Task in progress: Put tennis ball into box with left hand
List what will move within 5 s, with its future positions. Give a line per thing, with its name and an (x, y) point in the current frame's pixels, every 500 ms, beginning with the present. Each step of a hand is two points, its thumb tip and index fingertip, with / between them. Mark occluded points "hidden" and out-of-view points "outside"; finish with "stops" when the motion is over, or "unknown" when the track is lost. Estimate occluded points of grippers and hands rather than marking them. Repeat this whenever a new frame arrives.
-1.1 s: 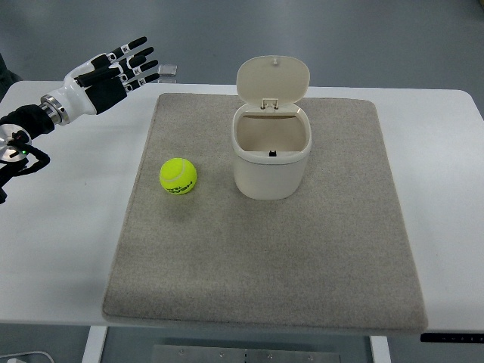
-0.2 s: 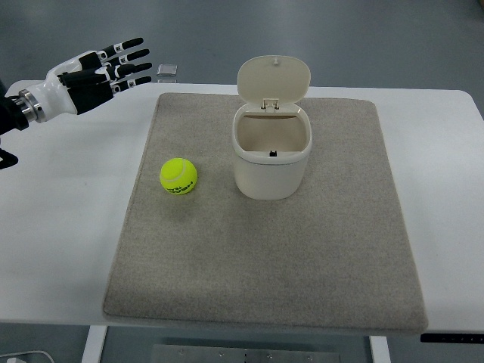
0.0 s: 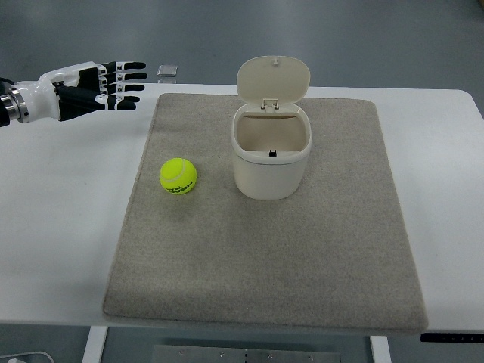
yellow tennis ball: (178, 176) (178, 176) (178, 176) (178, 177) (177, 172) (193, 146) (237, 131) (271, 123) (266, 147) stops
white and black robot hand: (135, 106)/(145, 65) (118, 166)/(151, 112) (144, 187)/(183, 130) (165, 200)/(204, 156) (172, 192)/(198, 165) (188, 166)/(219, 137) (224, 148)/(267, 120) (250, 132)/(304, 101) (234, 129)/(294, 78) (189, 100)/(213, 19) (157, 59)/(163, 16)

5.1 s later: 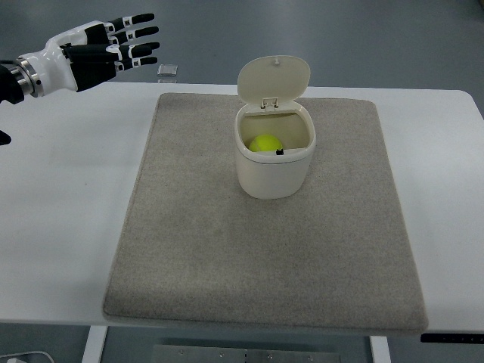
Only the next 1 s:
white and black robot hand: (151, 51)/(154, 16) (107, 59)/(134, 37) (126, 63)/(145, 42)

